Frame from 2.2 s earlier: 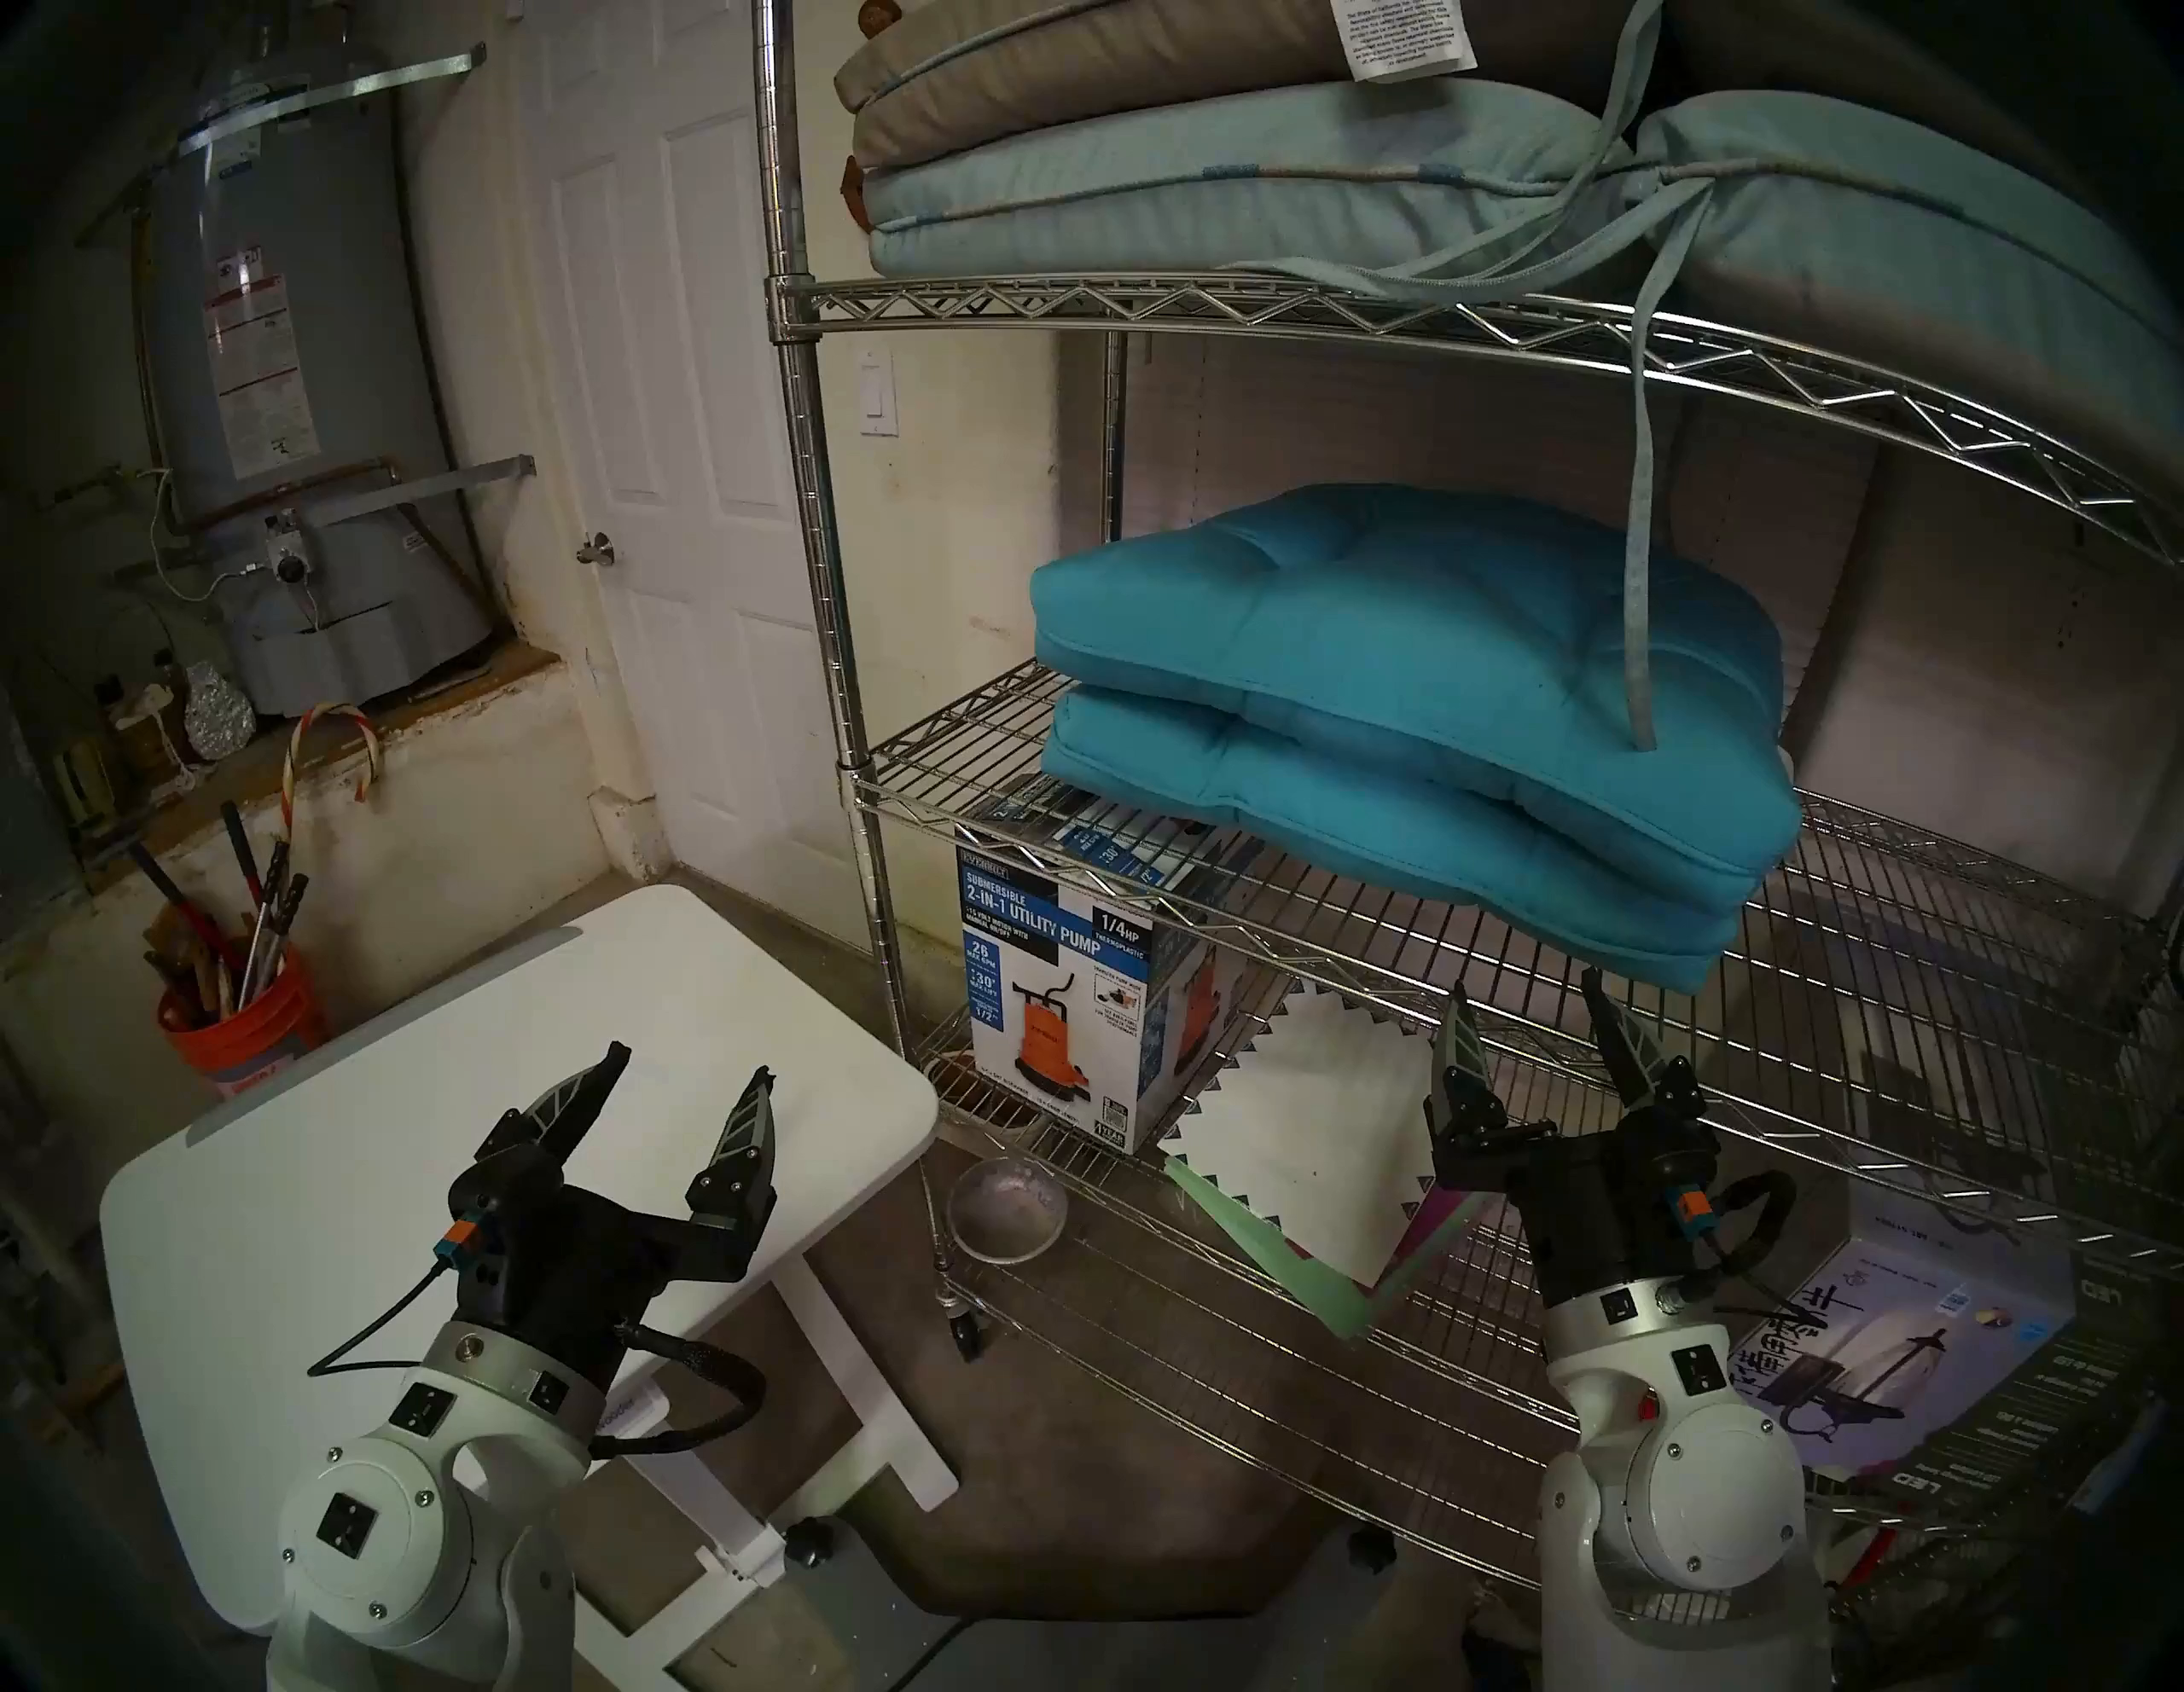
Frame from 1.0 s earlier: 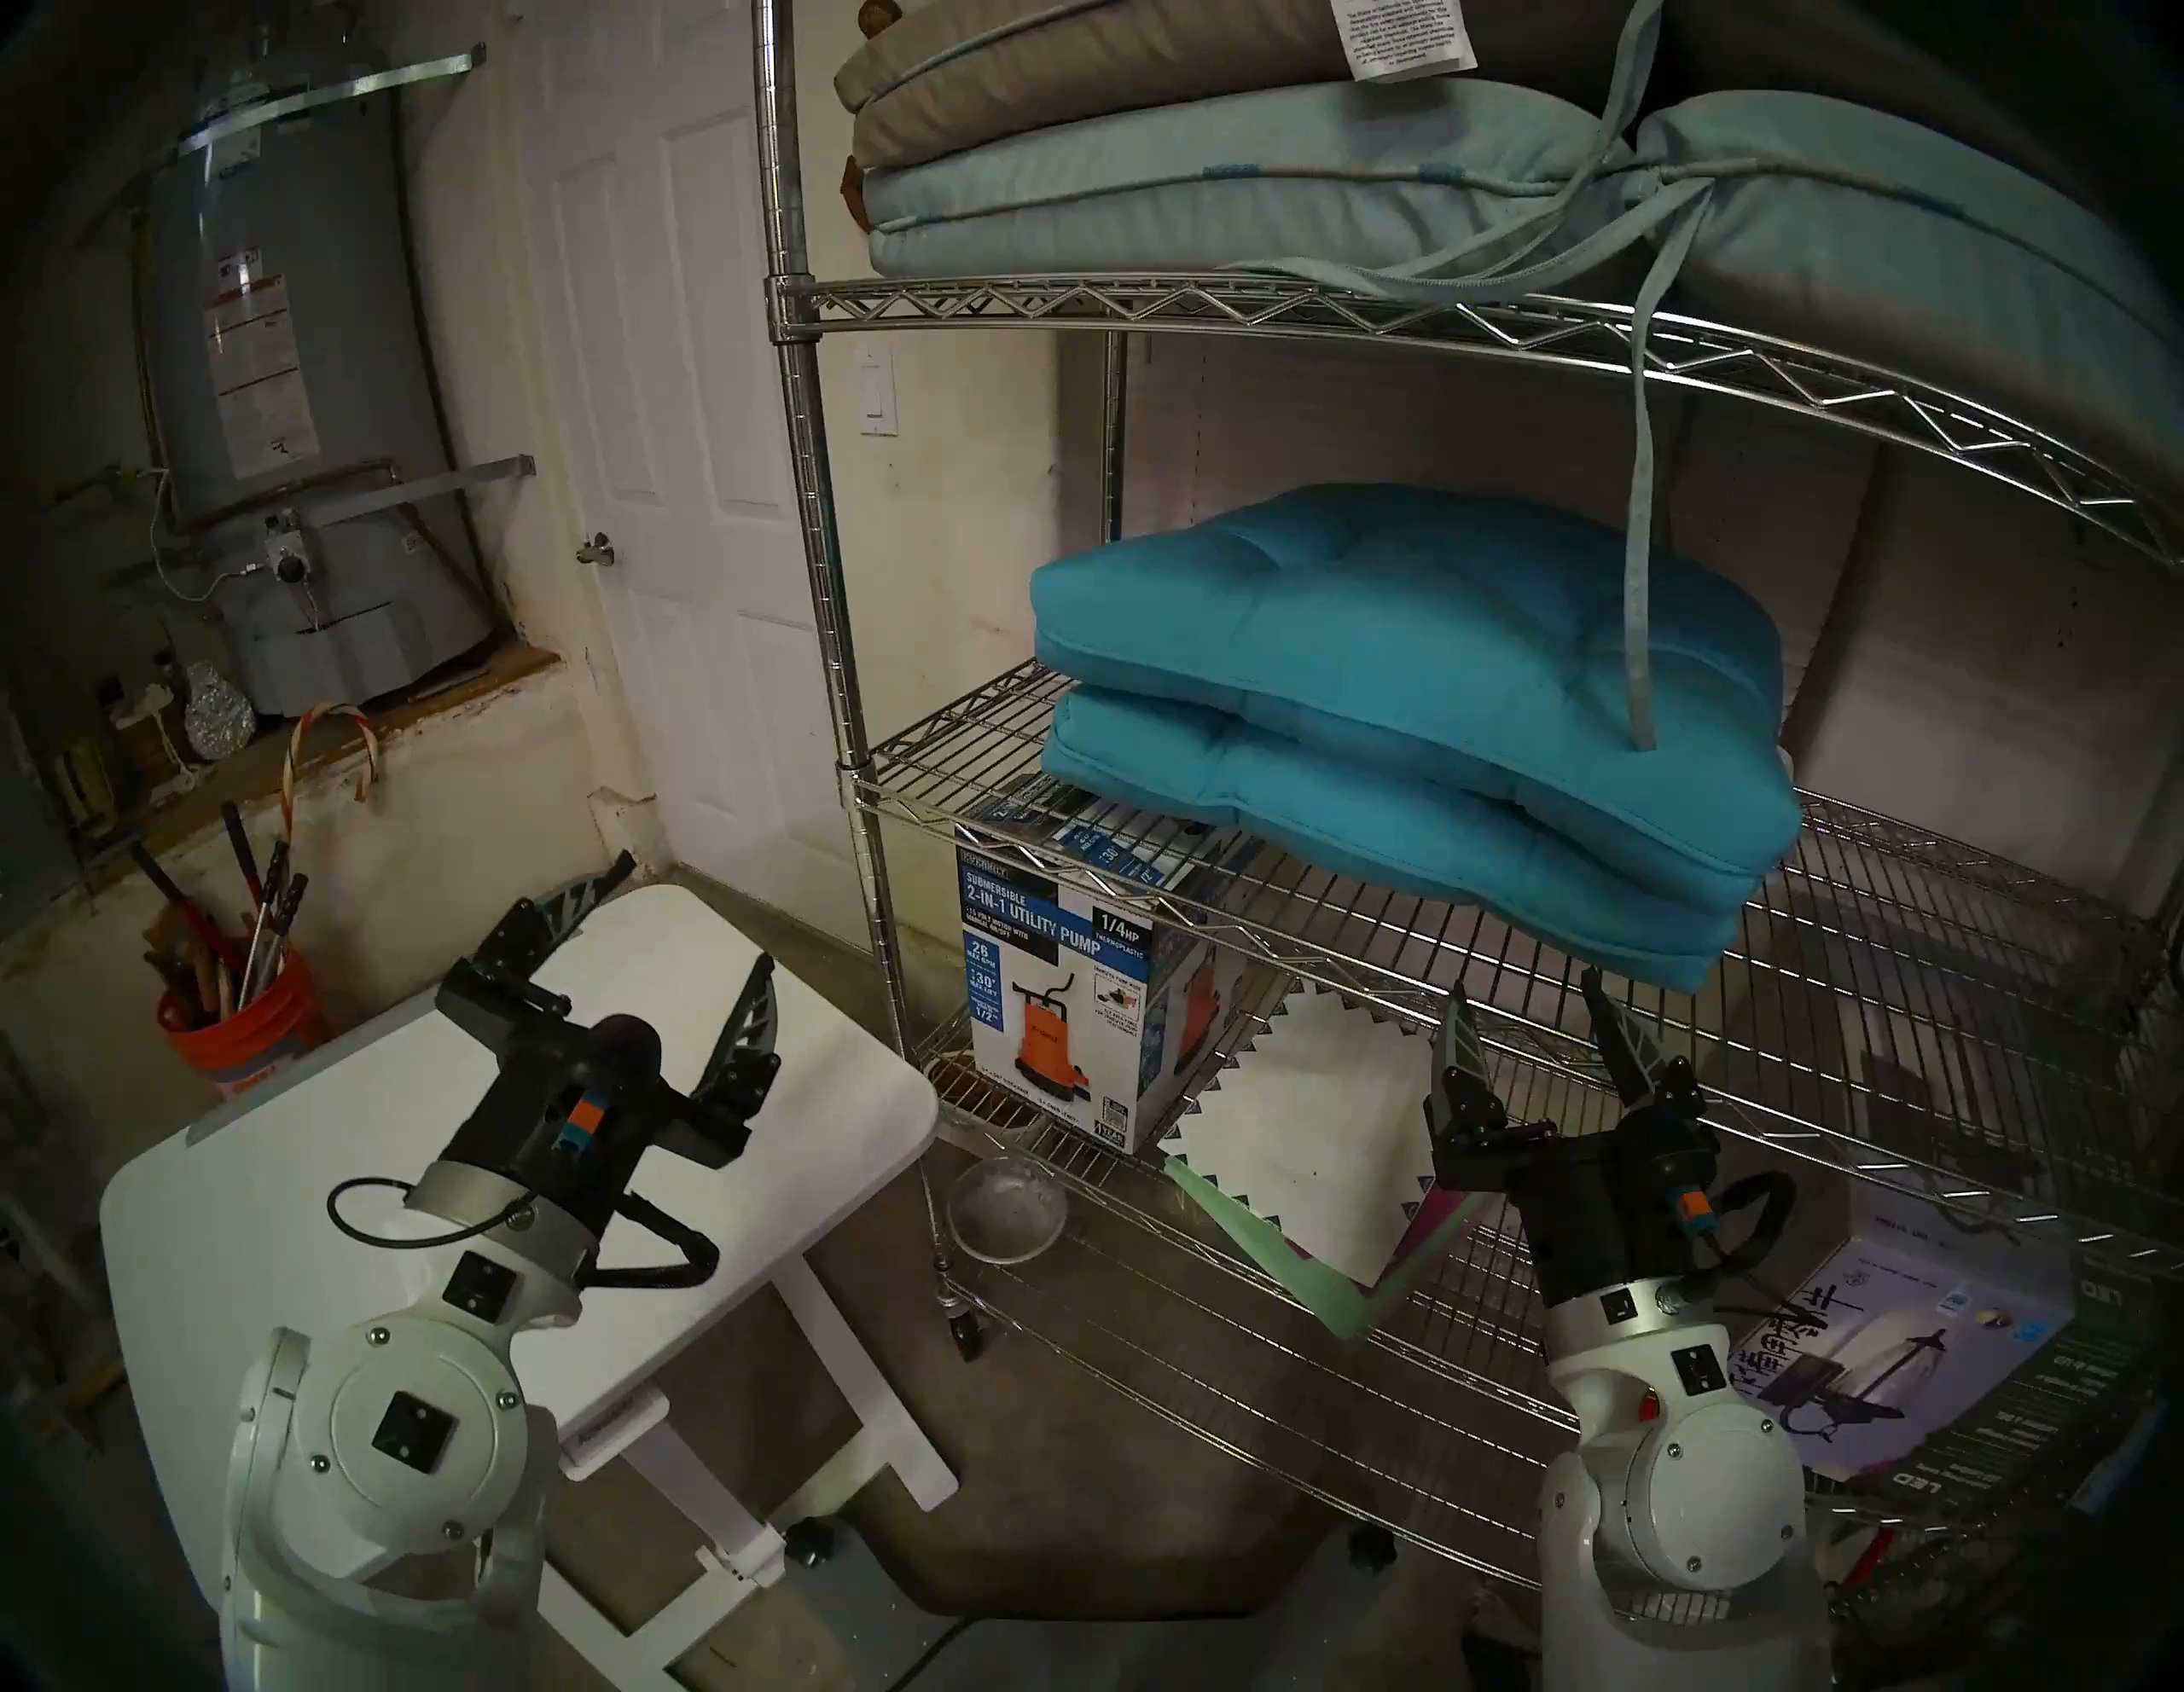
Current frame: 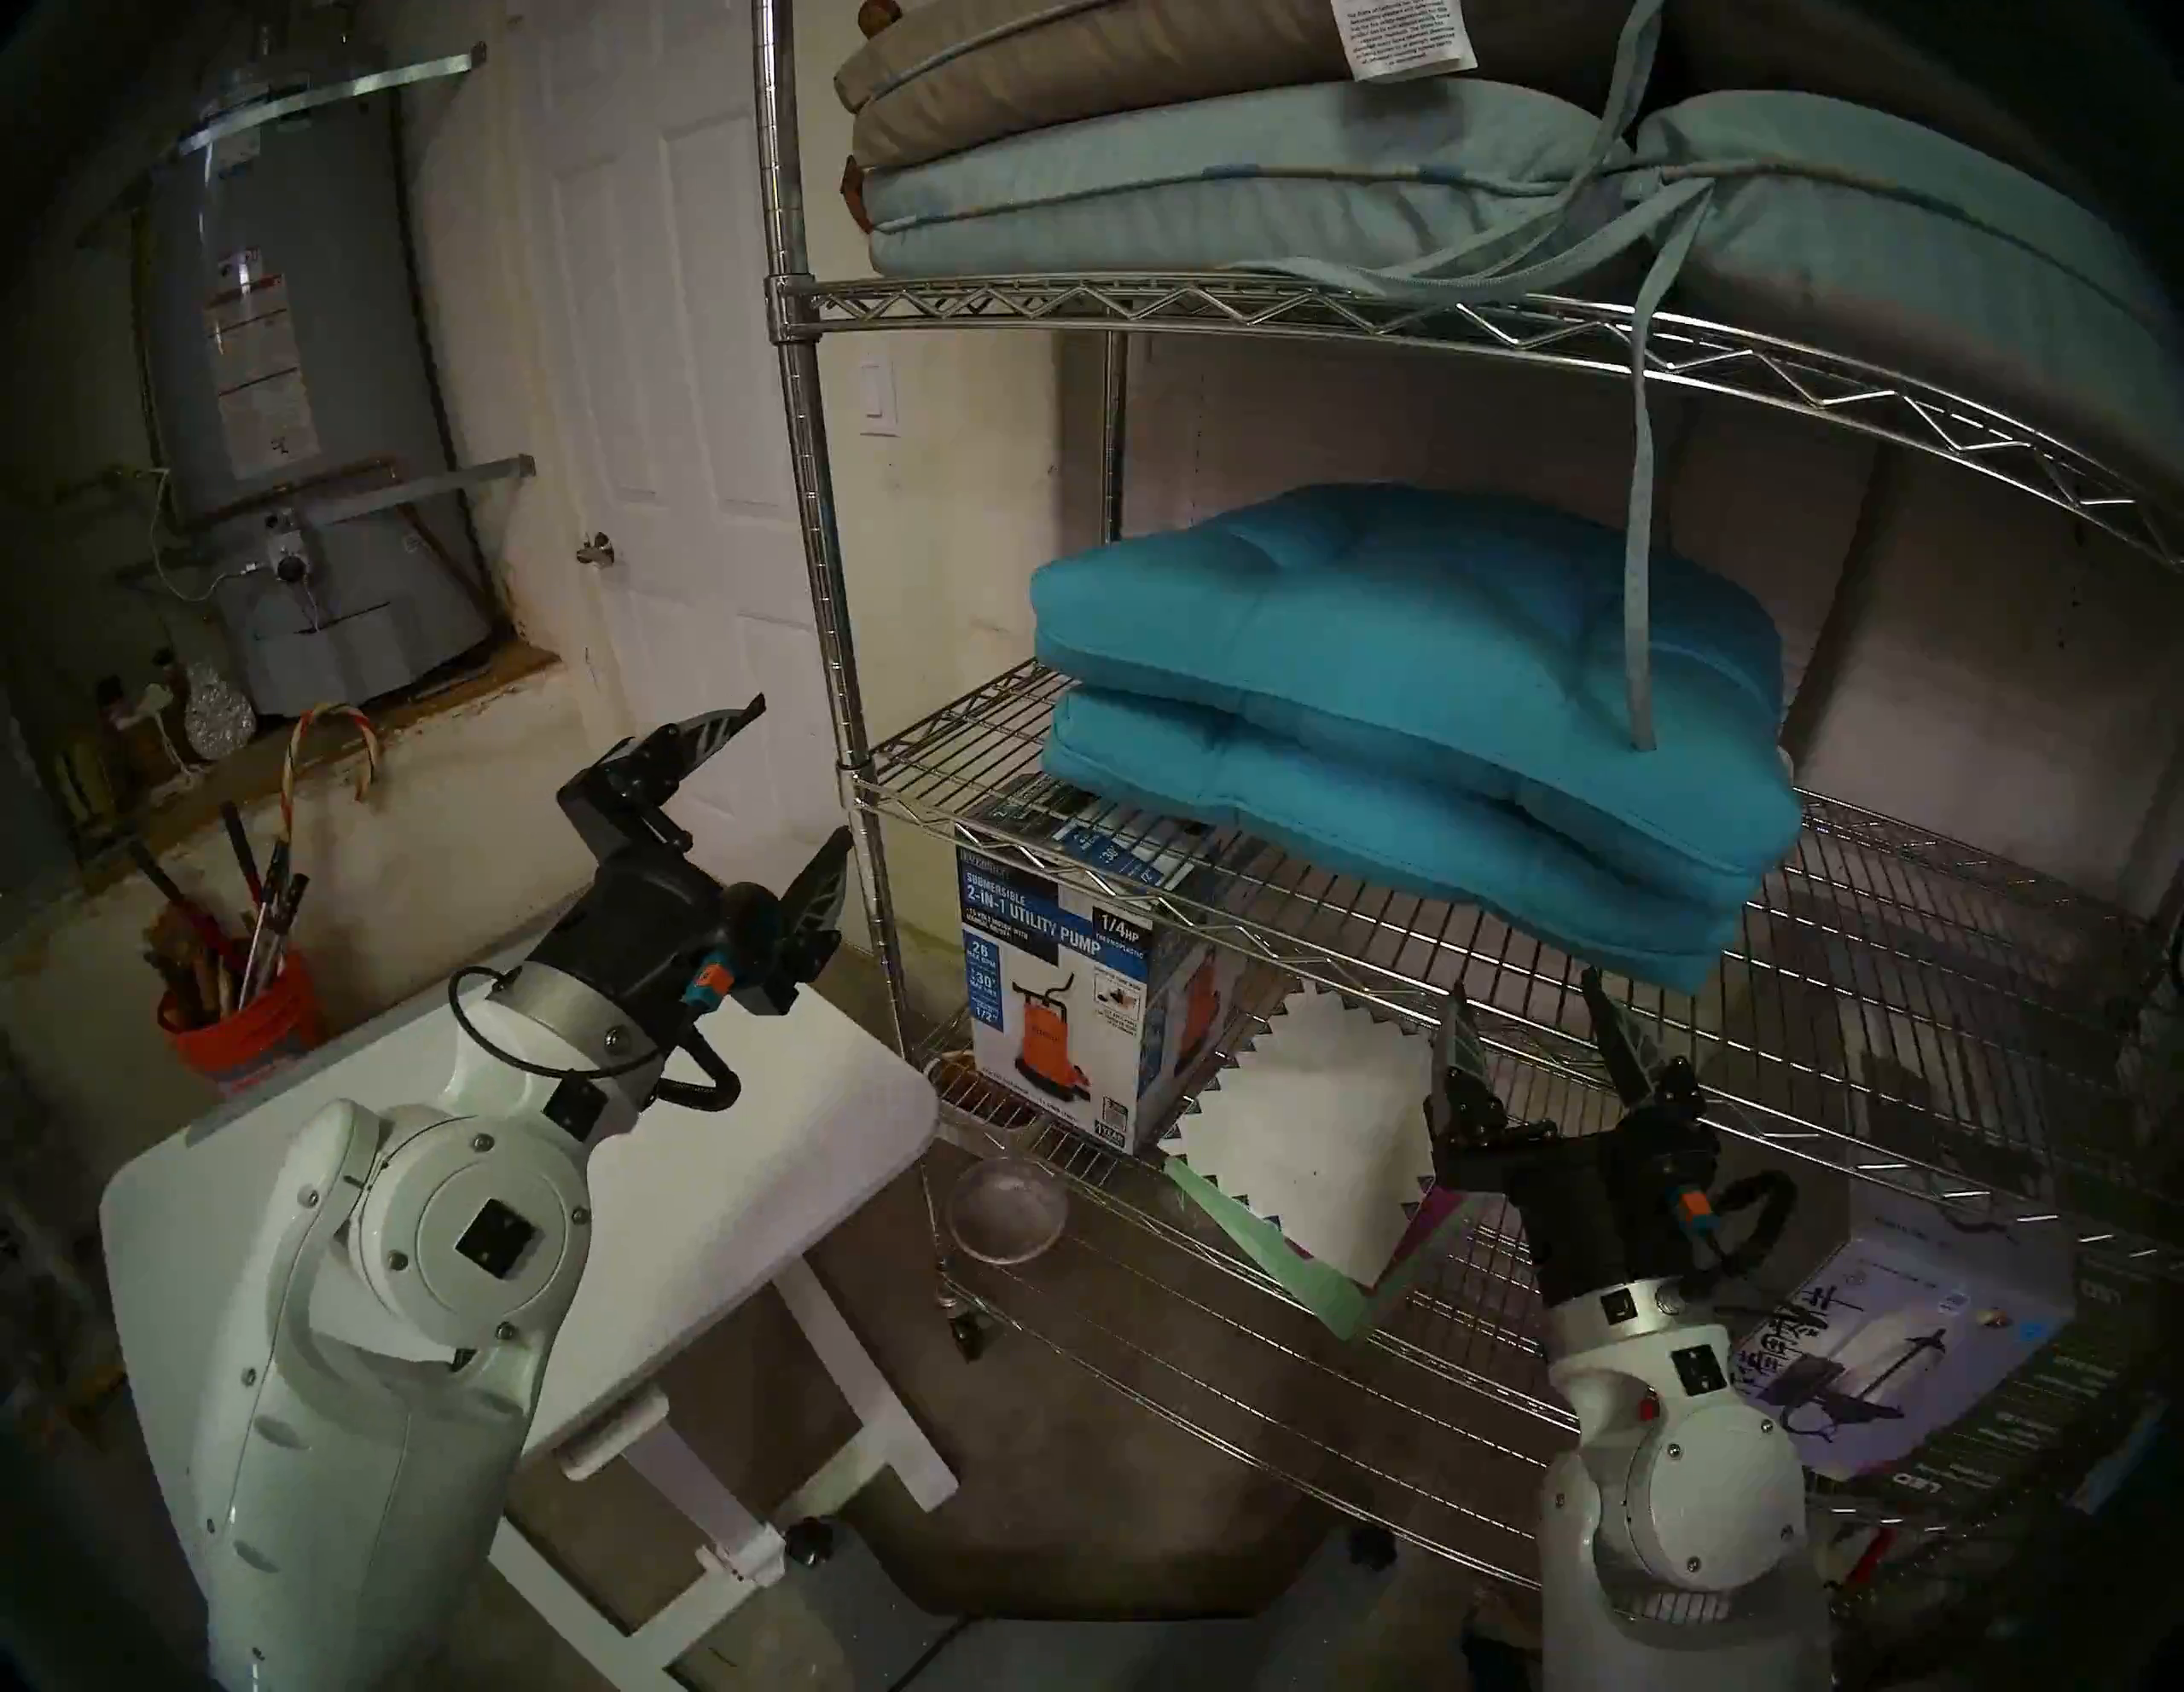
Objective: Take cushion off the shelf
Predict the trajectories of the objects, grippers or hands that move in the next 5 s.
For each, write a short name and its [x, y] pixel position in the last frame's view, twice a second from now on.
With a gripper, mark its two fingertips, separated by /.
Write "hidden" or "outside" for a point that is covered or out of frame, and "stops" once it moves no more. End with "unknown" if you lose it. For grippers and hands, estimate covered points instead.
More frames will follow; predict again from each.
teal tufted cushion: [1420, 665] [1420, 665] [1420, 665] [1420, 665] [1420, 665] [1420, 665] [1420, 665] [1425, 665] [1465, 663] [1489, 662] [1491, 662]
teal tufted cushion: [1406, 771] [1406, 771] [1406, 771] [1406, 771] [1406, 771] [1406, 771] [1406, 771] [1409, 771] [1434, 775] [1451, 778] [1454, 778]
robot's left gripper: [759, 710]/[842, 823] [788, 664]/[864, 775] [865, 660]/[916, 767] [887, 630]/[911, 734] [926, 586]/[935, 689] [1013, 569]/[1013, 670] [1046, 545]/[1045, 643] [1083, 521]/[1090, 620] [1128, 556]/[1132, 659] [1143, 581]/[1146, 687] [1145, 583]/[1148, 690]

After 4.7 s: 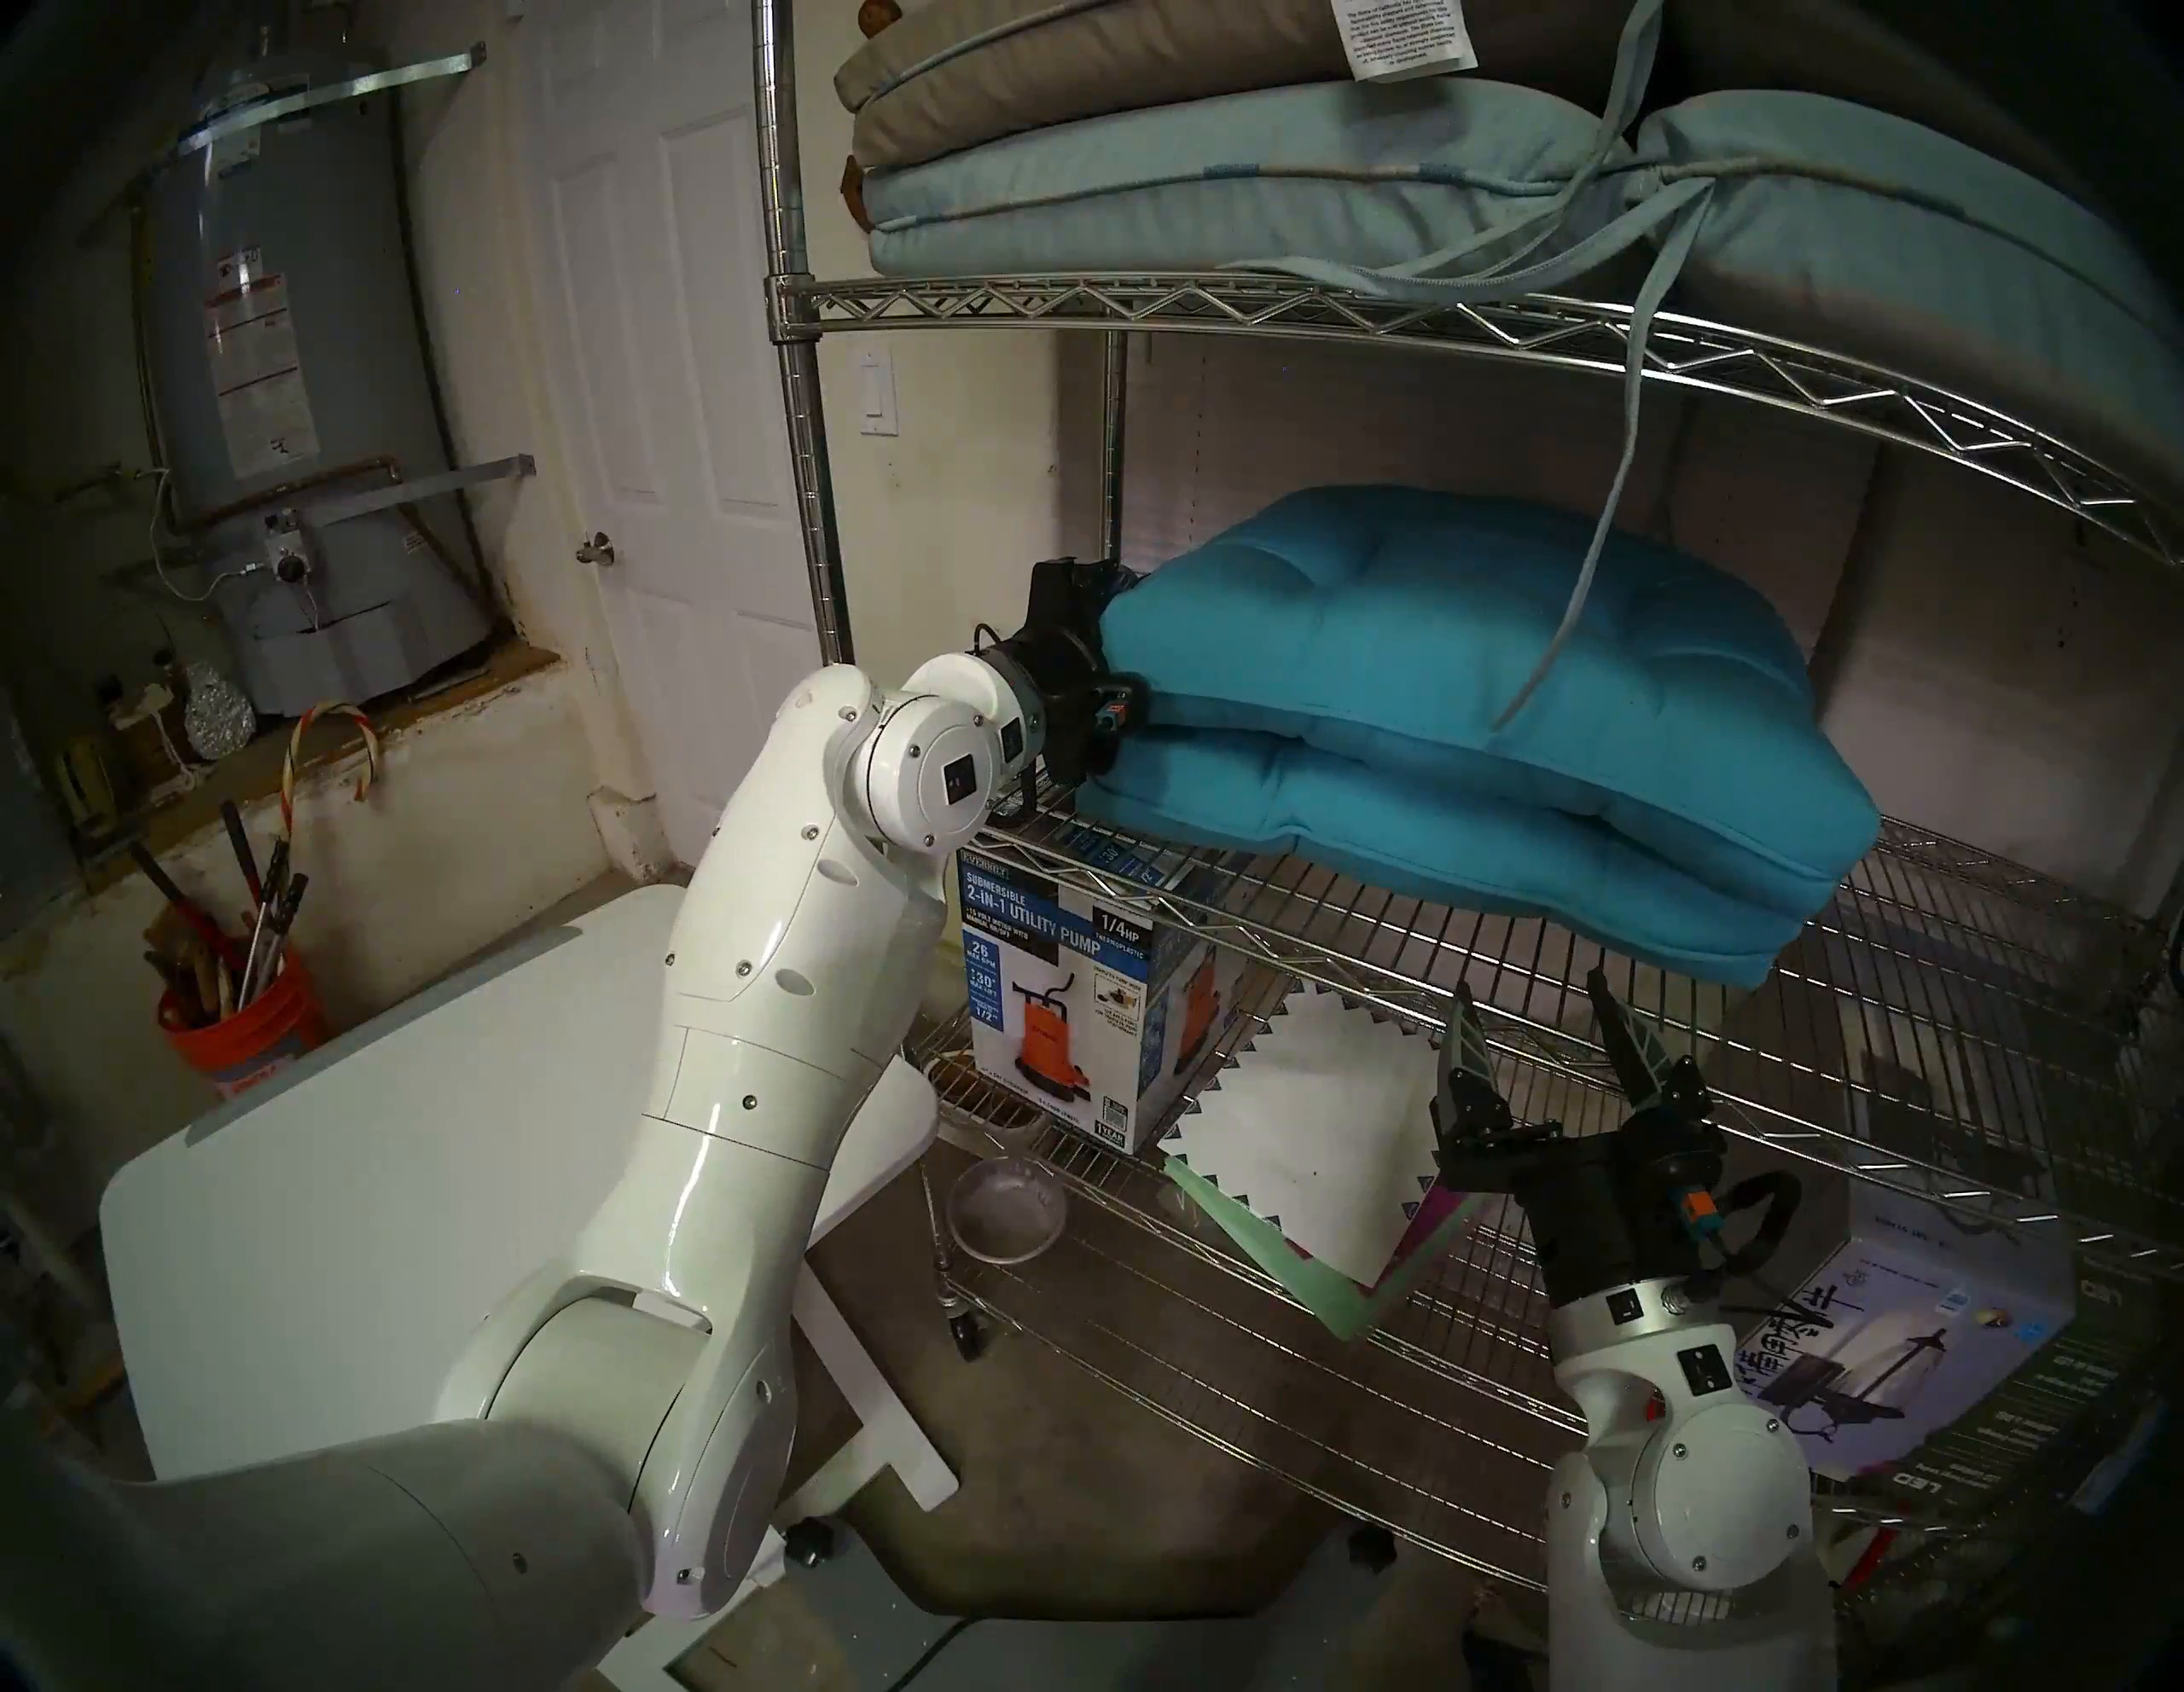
robot's right gripper: [1587, 989]/[1463, 993] [1625, 990]/[1498, 1027] [1662, 946]/[1531, 1009] [1811, 862]/[1653, 930] [1870, 850]/[1722, 937] [1847, 799]/[1721, 907] [1827, 806]/[1713, 909] [1833, 775]/[1724, 878] [1809, 757]/[1707, 859] [1813, 754]/[1717, 852] [1764, 810]/[1732, 841]

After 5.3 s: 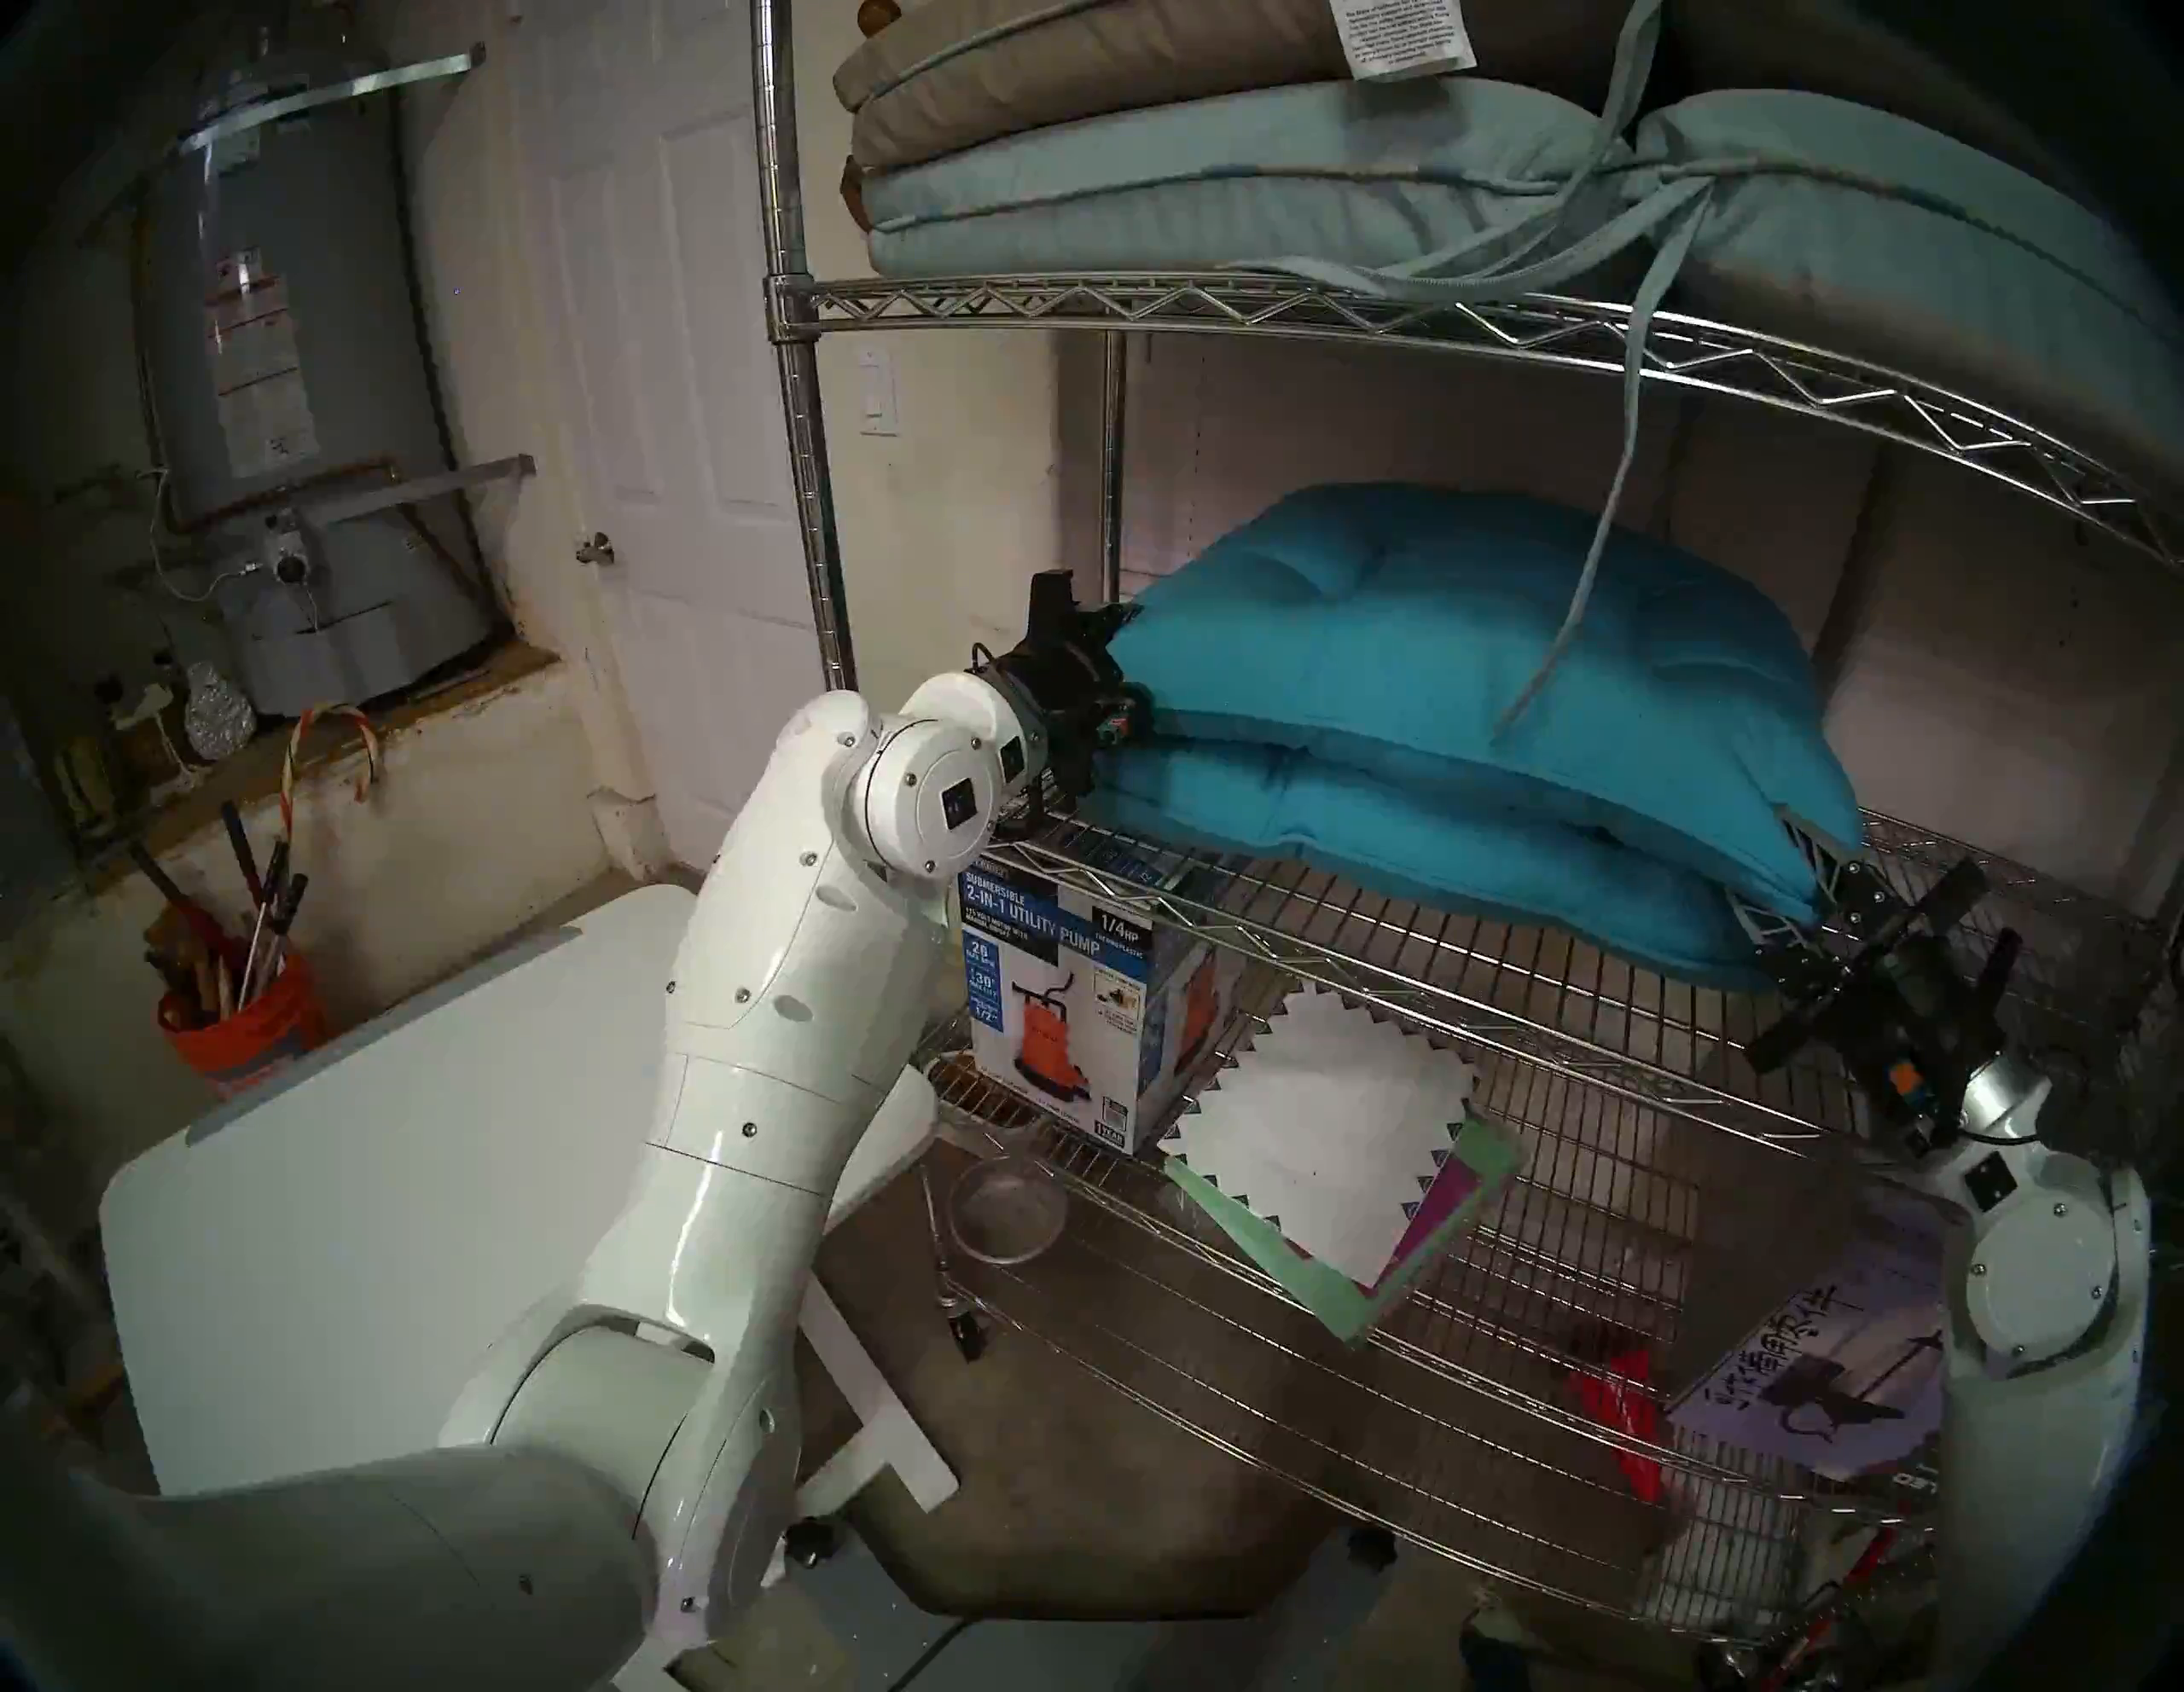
teal tufted cushion: [1495, 665] [1481, 665] [1478, 645] [1454, 617] [1455, 580] [1460, 549] [1446, 525] [1420, 529] [1400, 552] [1429, 570] [1486, 584]
robot's left gripper: [1149, 612]/[1153, 667] [1140, 578]/[1144, 635] [1123, 510]/[1129, 570] [1082, 433]/[1092, 497] [1068, 407]/[1080, 472] [1071, 374]/[1084, 441] [1046, 325]/[1060, 395] [1004, 322]/[1020, 393] [949, 332]/[970, 405] [1016, 337]/[1036, 417] [1057, 306]/[1077, 398]
robot's right gripper: [1759, 813]/[1725, 844] [1744, 803]/[1706, 834] [1745, 761]/[1702, 792] [1728, 737]/[1681, 769] [1777, 660]/[1728, 691] [1811, 611]/[1761, 641] [1818, 574]/[1766, 604] [1794, 586]/[1739, 617] [1742, 651]/[1685, 684] [1845, 701]/[1790, 729] [1937, 750]/[1885, 775]

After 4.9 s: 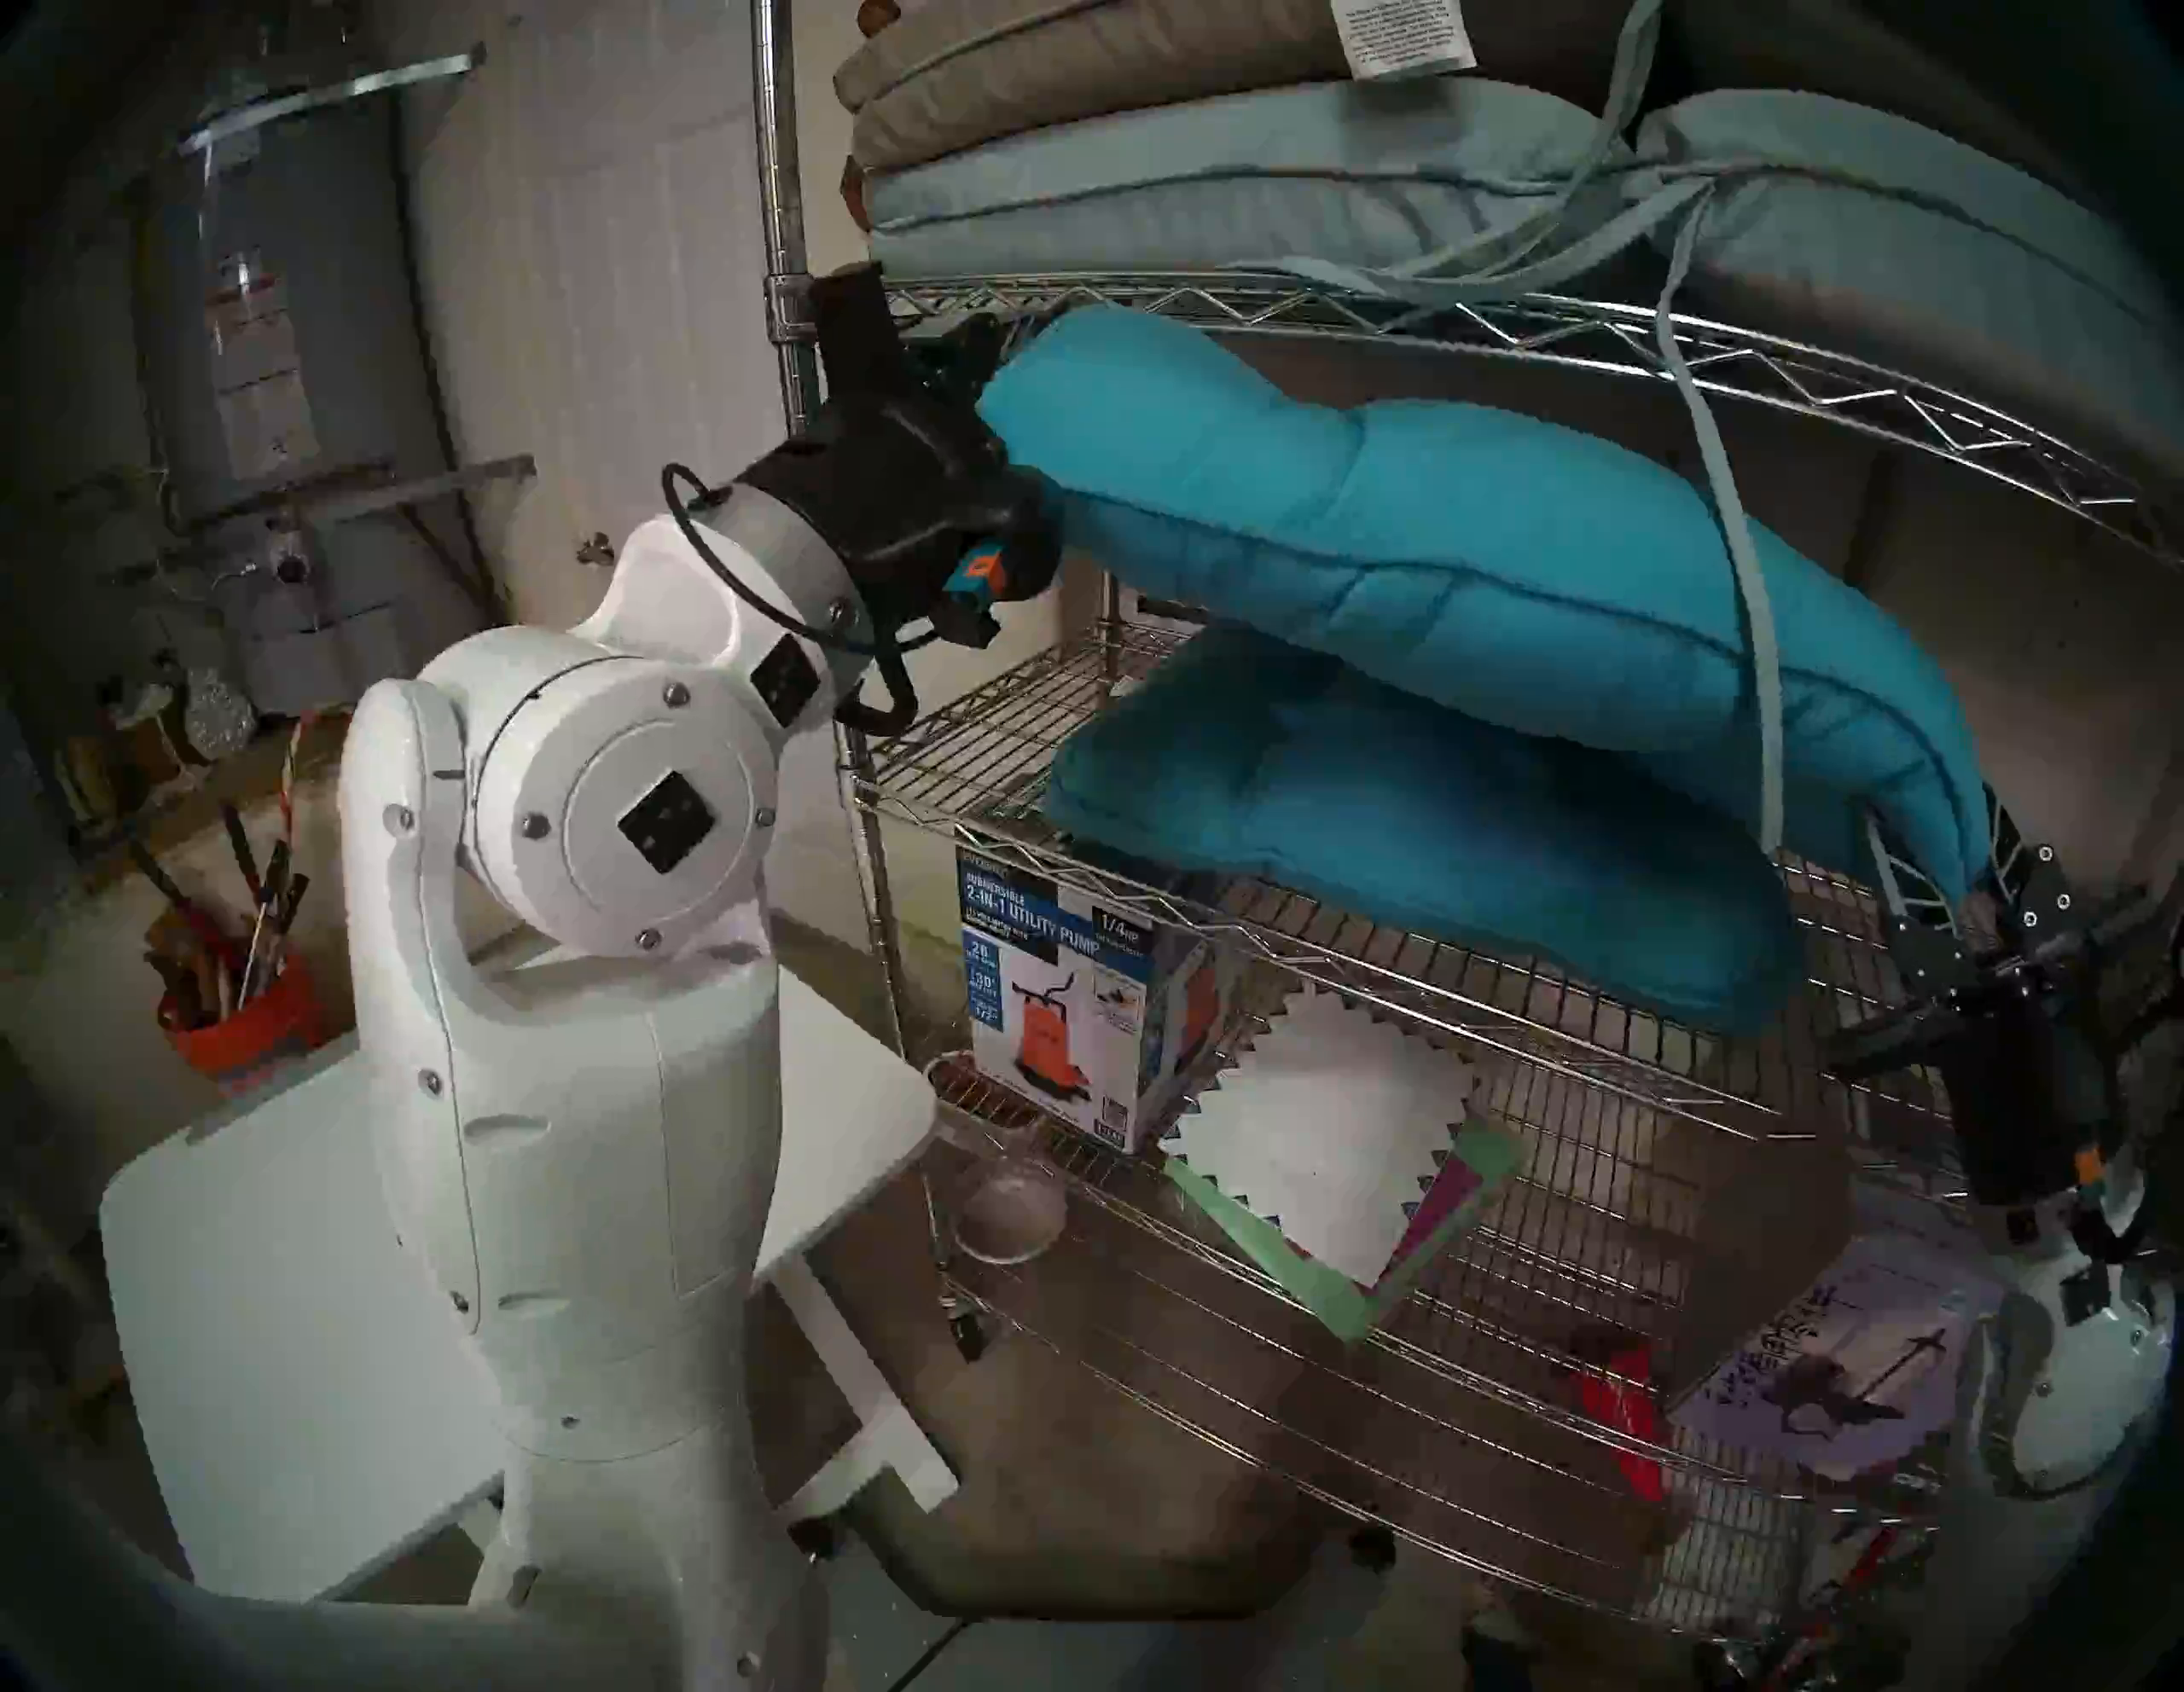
teal tufted cushion: [1491, 576] [1466, 613] [1441, 647] [1418, 678] [1387, 704] [1324, 710] [1246, 706] [1171, 723] [1144, 865] [1148, 907] [1145, 923]
teal tufted cushion: [1433, 802] [1433, 806] [1431, 810] [1425, 813] [1415, 816] [1395, 818] [1375, 819] [1360, 822] stops
robot's left gripper: [1061, 310]/[1080, 400] [1003, 297]/[1024, 391] [955, 324]/[977, 415] [942, 320]/[964, 412] [913, 326]/[937, 417] [835, 326]/[865, 414] [720, 258]/[760, 344] [574, 229]/[618, 300] [386, 243]/[468, 349] outside/[392, 335] outside/[363, 334]
robot's right gripper: [1931, 741]/[1879, 766] [1934, 791]/[1880, 818] [1888, 861]/[1834, 889] [1863, 917]/[1808, 946] [1838, 962]/[1782, 992] [1765, 1002]/[1709, 1034] [1642, 1042]/[1586, 1077] [1530, 1073]/[1475, 1111] [1473, 1101]/[1422, 1138] [1430, 1141]/[1385, 1176] [1412, 1136]/[1368, 1168]

